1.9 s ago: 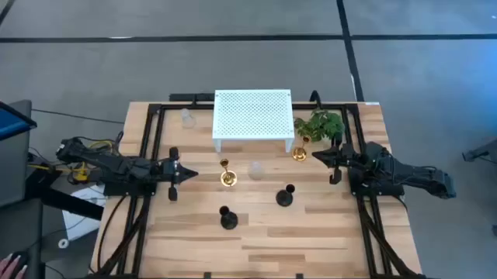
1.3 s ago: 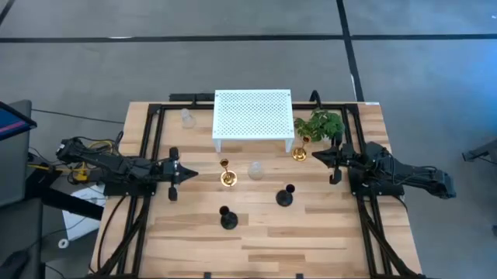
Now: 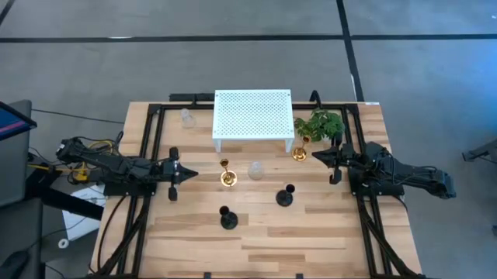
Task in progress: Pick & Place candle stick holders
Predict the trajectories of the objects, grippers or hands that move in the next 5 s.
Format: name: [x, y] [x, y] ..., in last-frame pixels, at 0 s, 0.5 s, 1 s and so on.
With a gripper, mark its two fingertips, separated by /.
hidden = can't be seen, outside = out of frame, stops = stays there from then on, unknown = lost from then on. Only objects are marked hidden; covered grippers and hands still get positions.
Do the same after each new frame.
robot's left gripper: [198, 174]/[198, 174] [198, 173]/[198, 174] [198, 173]/[198, 173] [198, 172]/[198, 173] [198, 172]/[198, 173] [198, 172]/[198, 173] [198, 172]/[198, 173] [198, 172]/[198, 172] [198, 171]/[198, 172] [195, 156]/[195, 156] [196, 147]/[197, 147]

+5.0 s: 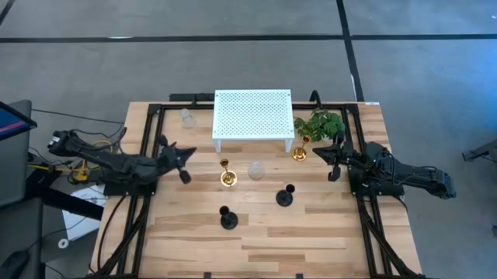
robot's left gripper: [196, 147]/[197, 147] [194, 145]/[194, 145] [201, 142]/[201, 142] [198, 123]/[198, 123] [188, 109]/[188, 109] [184, 107]/[185, 107] [189, 115]/[189, 115] [188, 123]/[188, 123] [183, 125]/[183, 125] [181, 124]/[184, 125] [178, 122]/[186, 127]

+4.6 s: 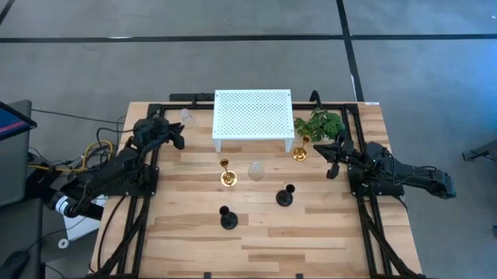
robot's left gripper: [181, 123]/[184, 126] [178, 121]/[187, 127] [179, 118]/[188, 124] [180, 116]/[189, 122] [180, 113]/[190, 118] [180, 113]/[189, 118] [180, 113]/[190, 118] [181, 114]/[191, 118] [180, 116]/[189, 121] [179, 112]/[186, 115] [185, 115]/[191, 119]

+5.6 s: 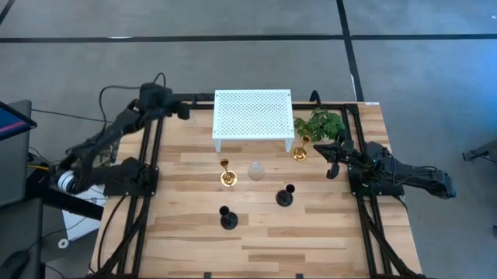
robot's left gripper: [181, 103]/[187, 104] [180, 110]/[186, 111] [181, 111]/[185, 111] [181, 110]/[185, 111] [180, 110]/[184, 111] [180, 111]/[183, 113] [181, 116]/[185, 117] [182, 116]/[185, 117] [182, 116]/[185, 117] [182, 114]/[186, 115] [187, 114]/[190, 115]

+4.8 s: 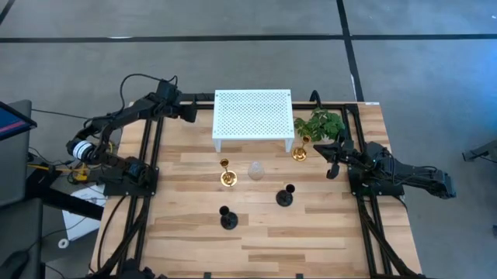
clear glass candlestick holder: [188, 119] [188, 119] [190, 118] [192, 117] [193, 116] [211, 112] [229, 108] [230, 105] [230, 102] stops
robot's left gripper: [186, 113]/[189, 114] [188, 114]/[189, 115] [180, 116]/[180, 117] [183, 125]/[183, 126] [189, 116]/[190, 116] [219, 119]/[220, 120] [224, 105]/[225, 106] [220, 101]/[221, 102] [226, 95]/[226, 96] stops
robot's right gripper: [313, 146]/[313, 146] [313, 146]/[313, 146] [313, 146]/[313, 146] [313, 146]/[313, 146] [315, 142]/[315, 142] [308, 137]/[308, 137] [296, 138]/[296, 138] [289, 141]/[289, 141] [291, 152]/[291, 152] [293, 163]/[293, 163] [293, 162]/[293, 162]

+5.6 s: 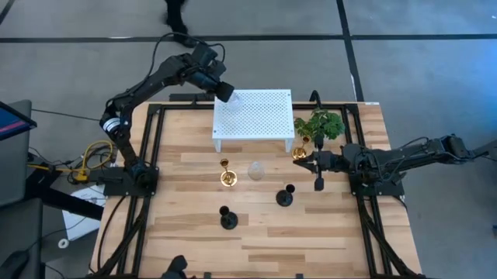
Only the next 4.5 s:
robot's left gripper: [228, 94]/[230, 95] [228, 89]/[231, 91] [224, 80]/[228, 84] [225, 106]/[225, 106] [222, 119]/[222, 119] [229, 116]/[229, 116] [230, 112]/[230, 112] [231, 112]/[231, 112] [237, 106]/[237, 106] [237, 106]/[237, 106]

